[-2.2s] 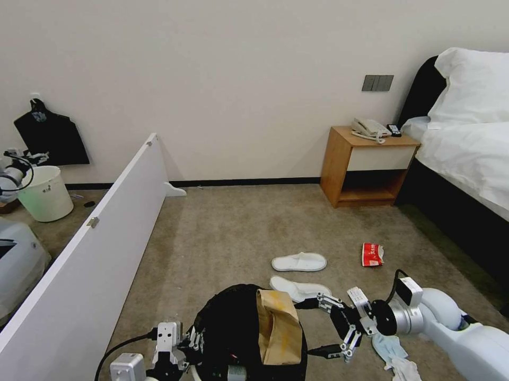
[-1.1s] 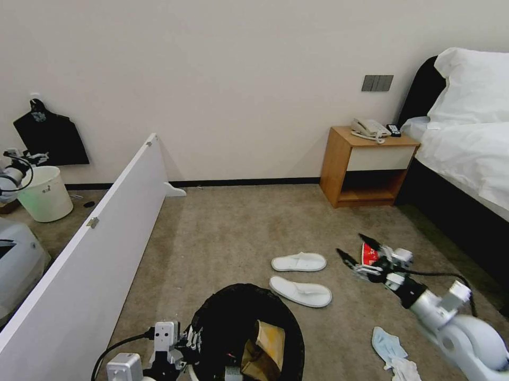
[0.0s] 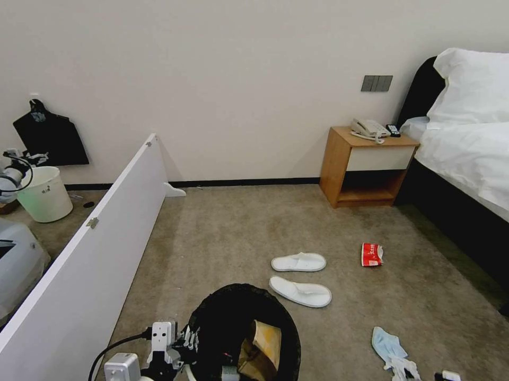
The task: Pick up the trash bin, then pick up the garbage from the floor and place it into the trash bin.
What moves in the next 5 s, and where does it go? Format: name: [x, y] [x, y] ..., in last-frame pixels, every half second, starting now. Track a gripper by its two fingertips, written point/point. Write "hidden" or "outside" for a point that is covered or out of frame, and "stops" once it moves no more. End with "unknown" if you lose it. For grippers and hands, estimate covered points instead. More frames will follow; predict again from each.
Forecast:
trash bin with black liner: [243, 342] [242, 343] [242, 344] [242, 345] [243, 345] [246, 346] [249, 346] stops
brown paper bag: [260, 352] [258, 353] [258, 354] [258, 355] [258, 356] [262, 357] [266, 358] stops
crumpled white tissue: [405, 371] [405, 371] [407, 368] [410, 364] [387, 283] [342, 304] [296, 324] [251, 345] [240, 351] [234, 355] [234, 354]
robot's left gripper: [198, 323]/[199, 323] [197, 324]/[199, 324] [196, 324]/[198, 324] [197, 326]/[199, 326] [196, 327]/[198, 327] [195, 326]/[197, 326] [203, 330]/[204, 330] [205, 330]/[207, 330] [204, 329]/[206, 329] stops
robot's right gripper: outside/[406, 375] outside/[396, 379] [419, 380]/[401, 374] [413, 370]/[412, 370] [387, 285]/[387, 285] [281, 272]/[281, 272] [250, 329]/[251, 333] [264, 318]/[266, 349] [281, 268]/[275, 305] [362, 250]/[336, 259] [406, 316]/[377, 314]

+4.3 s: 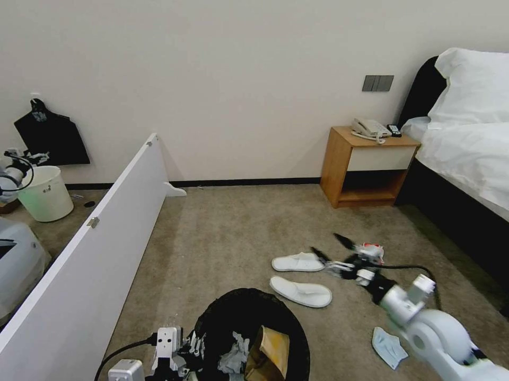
trash bin with black liner: [251, 346] [250, 346] [250, 345] [249, 345] [249, 346] [248, 347] [246, 347] [244, 346] [243, 345] [242, 345] [240, 342]
brown paper bag: [268, 357] [267, 357] [266, 356] [266, 356] [266, 357] [265, 358] [263, 358] [261, 357] [260, 357] stops
crumpled white tissue: [234, 355] [234, 354] [234, 354] [232, 355] [232, 356] [231, 356] [229, 357] [227, 355] [226, 355] [225, 354] [222, 351]
light blue face mask: [388, 347] [388, 347] [388, 347] [388, 347] [388, 345] [370, 288] [290, 265] [225, 297] [231, 337] [239, 354] [237, 351]
robot's left gripper: [204, 328]/[206, 328] [204, 326]/[206, 326] [203, 327]/[205, 326] [202, 327]/[204, 327] [203, 328]/[205, 328] [202, 329]/[204, 328] [200, 331]/[202, 331] [197, 329]/[198, 329] [196, 328]/[198, 328] [195, 328]/[197, 328] [194, 322]/[196, 322]
robot's right gripper: [329, 236]/[307, 251] [402, 291]/[373, 295] [392, 341]/[363, 335] [395, 354]/[370, 347] [391, 352]/[383, 350] [387, 317]/[387, 317] [294, 253]/[294, 254] [235, 312]/[235, 313] [244, 311]/[249, 329] [242, 282]/[251, 323] [364, 236]/[334, 241]

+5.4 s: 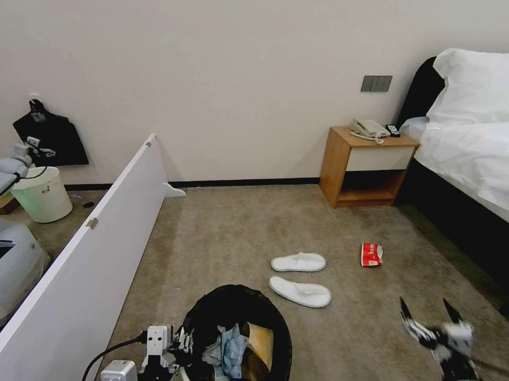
trash bin with black liner: [236, 343] [236, 350] [234, 351] [233, 348] [233, 349] [233, 350] [234, 350] [234, 351] [234, 350] [230, 345] [225, 340]
crumpled white tissue: [217, 349] [217, 358] [214, 361] [214, 357] [214, 357] [214, 358] [214, 359] [215, 359] [214, 358] [212, 354] [207, 351]
white slipper: [301, 292] [301, 292] [301, 292] [301, 293] [303, 297] [306, 310] [309, 325] [312, 339] [315, 352] [316, 356] [316, 356]
white slipper: [299, 263] [299, 263] [299, 263] [299, 263] [301, 267] [303, 277] [305, 288] [307, 299] [310, 308] stops
robot's left gripper: [192, 324]/[194, 324] [192, 332]/[194, 332] [190, 334]/[192, 334] [189, 330]/[191, 330] [190, 331]/[192, 331] [190, 332]/[192, 332] [190, 332]/[192, 332] [191, 333]/[192, 333] [190, 333]/[192, 333] [186, 326]/[188, 326] [180, 324]/[182, 324]
robot's right gripper: [444, 301]/[401, 299] [447, 346]/[402, 341] [427, 346]/[387, 342] [436, 350]/[396, 345] [443, 362]/[401, 355] [444, 364]/[402, 356] [441, 363]/[400, 356] [440, 363]/[399, 357] [441, 361]/[400, 355] [442, 348]/[406, 355] [414, 364]/outside

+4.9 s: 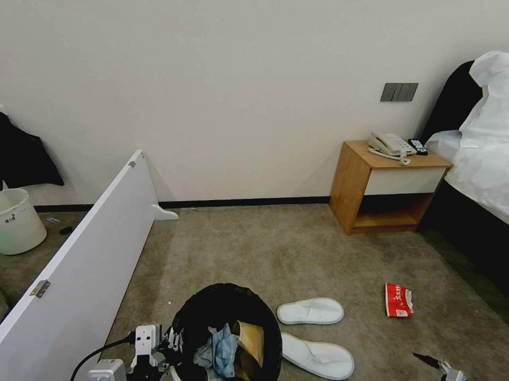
trash bin with black liner: [226, 341] [221, 339] [217, 338] [213, 337] [214, 337] [218, 338] [229, 340] [234, 339] stops
brown paper bag: [245, 352] [241, 351] [238, 350] [235, 348] [236, 349] [239, 350] [250, 353] [254, 353] stops
crumpled white tissue: [208, 351] [203, 350] [198, 350] [195, 349] [195, 349] [199, 350] [211, 352] [217, 351] [223, 351] [224, 356] [222, 357]
light blue face mask: [224, 351] [219, 350] [215, 349] [212, 348] [213, 348] [216, 349] [228, 352] [233, 352] stops
white slipper: [316, 356] [316, 356] [316, 356] [316, 356] [316, 354] [314, 340] [300, 291] [267, 298] [234, 304] [229, 323] [228, 327]
robot's left gripper: [181, 324]/[183, 324] [177, 325]/[179, 325] [171, 325]/[173, 325] [166, 324]/[168, 323] [167, 323]/[169, 323] [168, 324]/[170, 323] [181, 324]/[183, 324] [190, 317]/[192, 317] [195, 320]/[196, 319] [193, 318]/[194, 318] [190, 317]/[192, 317]
robot's right gripper: [418, 356]/outside [380, 346]/[375, 378] [335, 340]/[335, 371] [316, 342]/[317, 367] [325, 354]/[326, 361] [326, 355]/[326, 355] [311, 297]/[311, 297] [259, 253]/[259, 253] [245, 301]/[246, 304] [247, 274]/[258, 304] [292, 218]/[287, 244]

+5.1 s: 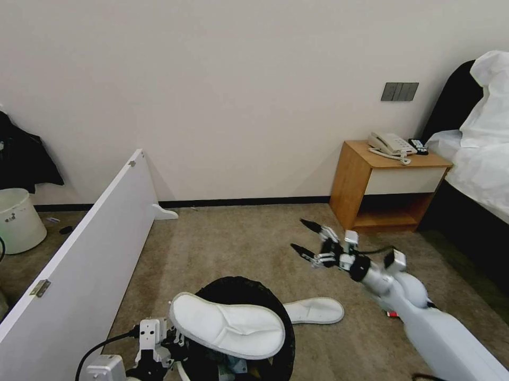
trash bin with black liner: [235, 336] [236, 336] [235, 336] [232, 335] [231, 335] [231, 335] [234, 335] [242, 337] [255, 340] stops
brown paper bag: [255, 354] [256, 355] [255, 354] [252, 354] [251, 353] [251, 353] [253, 354] [260, 356] [272, 360] [274, 363] hidden
light blue face mask: [236, 352] [237, 353] [236, 353] [233, 352] [232, 352] [232, 352] [234, 352] [241, 354] [253, 357] stops
white slipper: [227, 326] [228, 327] [227, 327] [224, 326] [224, 325] [224, 325] [225, 325] [234, 326] [250, 328] stops
white slipper: [311, 312] [311, 312] [311, 312] [311, 312] [311, 312] [310, 311] [316, 292] [321, 257] [319, 213] [260, 228] [239, 280]
robot's left gripper: [190, 317]/[192, 317] [190, 318]/[192, 318] [189, 318]/[191, 318] [186, 317]/[187, 317] [185, 318]/[187, 317] [185, 318]/[187, 317] [186, 317]/[188, 317] [194, 314]/[196, 314] [214, 311]/[215, 312] stops
robot's right gripper: [304, 223]/[294, 246] [360, 270]/[345, 291] [355, 291]/[347, 315] [326, 299]/[319, 322] [330, 299]/[319, 318] [323, 305]/[318, 312] [323, 301]/[323, 301] [344, 254]/[344, 254] [338, 220]/[338, 220] [262, 247]/[262, 247] [253, 286]/[253, 287]

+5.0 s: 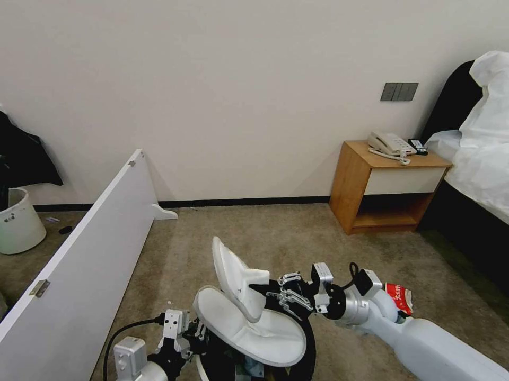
white slipper: [239, 280] [243, 325] [259, 328] [282, 327] [290, 330] [276, 330] [269, 346] [256, 359] [241, 363] stops
robot's left gripper: [212, 313]/[214, 313] [214, 312]/[215, 312] [213, 312]/[215, 312] [214, 312]/[216, 312] [214, 313]/[216, 313] [214, 313]/[216, 313] [215, 311]/[217, 312] [216, 317]/[218, 317] [213, 318]/[215, 318] [208, 320]/[210, 320] [208, 323]/[210, 323]
robot's right gripper: [253, 286]/[253, 287] [261, 327]/[261, 328] [268, 330]/[268, 330] [273, 335]/[273, 335] [277, 334]/[277, 334] [276, 338]/[276, 338] [278, 355]/[278, 355] [273, 343]/[275, 357] [285, 311]/[289, 354] [329, 240]/[309, 268] [409, 268]/[375, 276]

